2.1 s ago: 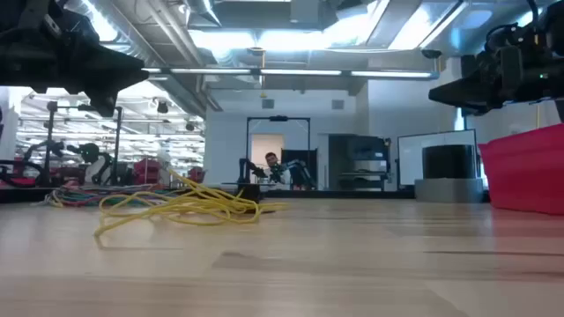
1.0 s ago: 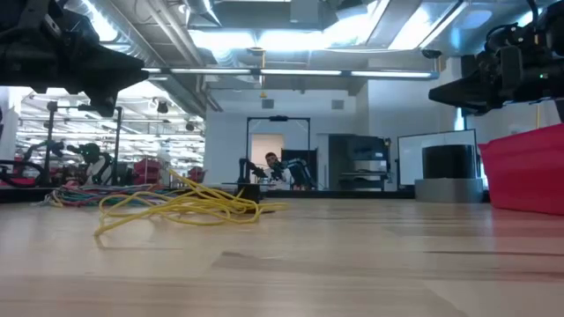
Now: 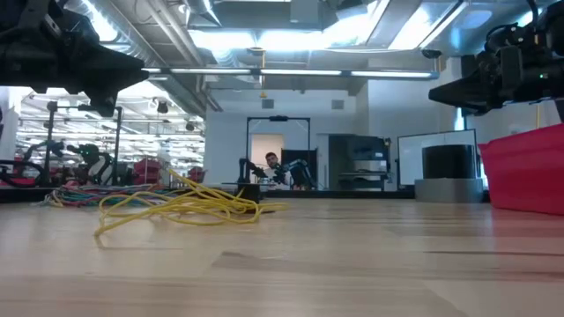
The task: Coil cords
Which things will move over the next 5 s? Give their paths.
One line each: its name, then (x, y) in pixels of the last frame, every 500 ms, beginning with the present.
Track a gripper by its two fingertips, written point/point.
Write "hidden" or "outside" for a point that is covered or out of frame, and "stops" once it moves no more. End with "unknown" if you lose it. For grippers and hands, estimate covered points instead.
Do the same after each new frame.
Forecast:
robot's left gripper: (149, 77)/(145, 69) (149, 77)/(145, 69) (149, 77)/(145, 69) (149, 77)/(145, 69) (149, 77)/(145, 69) (149, 77)/(145, 69) (151, 77)/(147, 72) (152, 41)/(149, 33) (222, 15)/(221, 12) (234, 131)/(230, 135) (249, 133)/(246, 138)
robot's right gripper: (429, 96)/(428, 98) (429, 96)/(428, 98) (429, 96)/(428, 98) (429, 96)/(428, 98) (429, 96)/(428, 98) (429, 94)/(428, 97) (429, 91)/(428, 95) (429, 89)/(428, 93) (430, 92)/(429, 95) (431, 81)/(430, 85) (425, 46)/(422, 53)

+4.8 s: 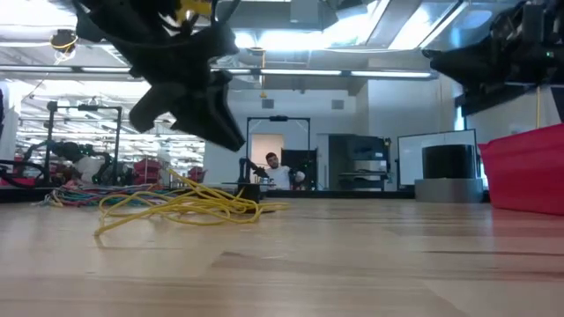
yellow cord: (192, 205) (192, 205) (192, 205) (192, 205) (194, 205) (204, 203) (237, 156) (265, 104) (282, 65) (275, 79) (257, 123)
black cable spool: (249, 193) (249, 193) (249, 193) (249, 193) (253, 194) (263, 191) (282, 140) (288, 87) (293, 55) (290, 48) (280, 48)
robot's left gripper: (243, 140)/(239, 145) (248, 134)/(246, 138) (241, 148)/(237, 153) (225, 167)/(217, 174) (238, 182)/(232, 193) (250, 180)/(248, 185) (262, 136)/(262, 136) (263, 65)/(263, 66) (278, 46)/(278, 46) (274, 44)/(274, 44) (264, 43)/(264, 43)
robot's right gripper: (432, 56)/(430, 61) (394, 38)/(388, 50) (380, 103)/(370, 111) (372, 131)/(363, 134) (361, 140)/(353, 142) (360, 139)/(352, 142) (359, 113)/(352, 118) (355, 54)/(351, 63) (324, 44)/(326, 54) (287, 54)/(283, 62) (365, 143)/(350, 139)

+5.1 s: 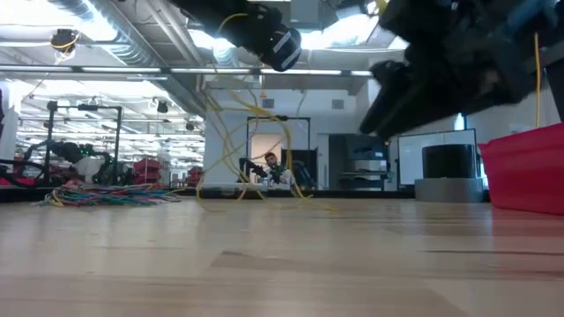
yellow cord: (253, 132) (254, 125) (258, 125) (257, 130) (257, 127) (257, 126) (257, 126) (261, 120) (261, 112) stops
black cable spool: (279, 48) (282, 40) (302, 34) (291, 56) (293, 48) (297, 39) (303, 31) (306, 16) (306, 9) (305, 9) (310, 16)
robot's left gripper: (262, 41)/(262, 41) (263, 34)/(263, 34) (283, 31)/(283, 31) (274, 50)/(274, 50) (274, 41)/(274, 41) (276, 32)/(277, 32) (284, 31)/(284, 31) (290, 20)/(290, 20) outside outside (294, 10)/(294, 10)
robot's right gripper: (378, 131)/(363, 128) (366, 46)/(356, 53) (303, 43)/(302, 53) (294, 61)/(299, 68) (307, 61)/(310, 66) (298, 59)/(298, 59) (288, 66)/(288, 66) (286, 84)/(287, 84) (289, 73)/(289, 73) (285, 63)/(285, 63) (279, 62)/(279, 62)

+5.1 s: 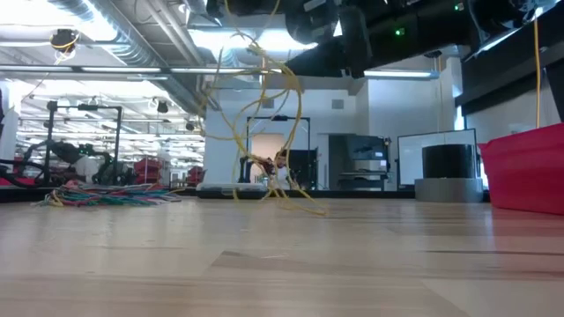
yellow cord: (257, 112) (250, 113) (243, 121) (237, 118) (231, 116) (224, 120) (219, 122) (218, 123) (200, 124) (185, 157) (194, 182)
black cable spool: (311, 18) (296, 7) (298, 20) (306, 30) (315, 40) (312, 41) (311, 44) (311, 43) (317, 39) (329, 45) (341, 44)
robot's left gripper: (294, 3)/(295, 3) outside (285, 2)/(285, 2) (298, 20)/(298, 20) (300, 18)/(300, 18) (296, 28)/(296, 28) (297, 22)/(297, 22) (298, 20)/(298, 19) (252, 4)/(255, 0) (220, 64)/(217, 72) (188, 72)/(181, 78)
robot's right gripper: (282, 71)/(282, 71) (288, 69)/(290, 70) (373, 20)/(367, 25) (354, 26)/(348, 31) (336, 14)/(329, 22) (337, 26)/(329, 33) (333, 21)/(327, 28) (319, 42)/(319, 42) (329, 36)/(329, 36) (334, 48)/(334, 48) (366, 29)/(366, 29)

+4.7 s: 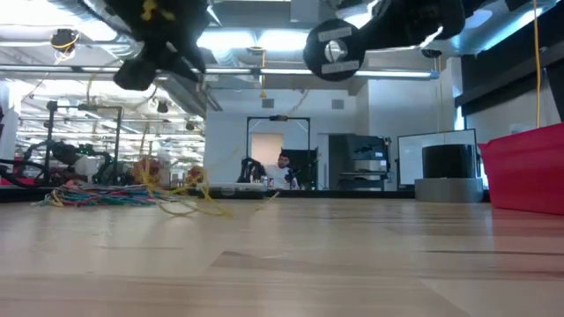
yellow cord: (183, 178) (200, 185) (215, 191) stops
black cable spool: (334, 50) (345, 40) (351, 36) (337, 46) (320, 58) (311, 65) (308, 63) (307, 64) (306, 65) (302, 53) (297, 45)
robot's left gripper: (203, 72)/(198, 80) (190, 59)/(186, 66) (219, 96)/(221, 99) (290, 31)/(291, 26) (289, 30)/(290, 24) (286, 50)/(287, 45) (284, 44)/(285, 39) (284, 52)/(284, 48) (279, 52)/(279, 48) (285, 53)/(286, 48) (285, 51)/(285, 51)
robot's right gripper: (342, 46)/(342, 46) (375, 21)/(375, 21) (354, 35)/(353, 35) (348, 46)/(347, 46) (321, 59)/(321, 60) (317, 60)/(316, 60) (315, 68)/(315, 68) (313, 62)/(313, 62) (314, 62)/(314, 62) (309, 47)/(309, 47) (311, 43)/(311, 44)

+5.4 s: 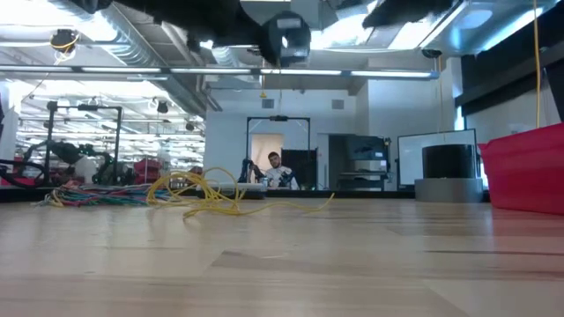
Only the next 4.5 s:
yellow cord: (214, 191) (213, 191) (215, 191) (233, 188) (261, 186) (269, 188) (277, 190) stops
black cable spool: (285, 40) (288, 18) (287, 13) (278, 25) (267, 49) (271, 58) (274, 67) (276, 61) (278, 44) (280, 28)
robot's left gripper: (270, 34)/(271, 34) (272, 16)/(272, 16) (272, 15)/(272, 15) (256, 17)/(256, 17) (249, 60)/(250, 60) (255, 77)/(256, 77) (260, 71)/(260, 71) (263, 67)/(263, 67) (268, 38)/(268, 38) (266, 30)/(266, 30)
robot's right gripper: (363, 27)/(361, 32) (295, 86)/(300, 88) (261, 99)/(266, 100) (305, 88)/(305, 88) (313, 48)/(313, 48) (292, 26)/(292, 26) (282, 23)/(282, 24) (258, 58)/(258, 58) (278, 80)/(278, 80) (322, 62)/(324, 63)

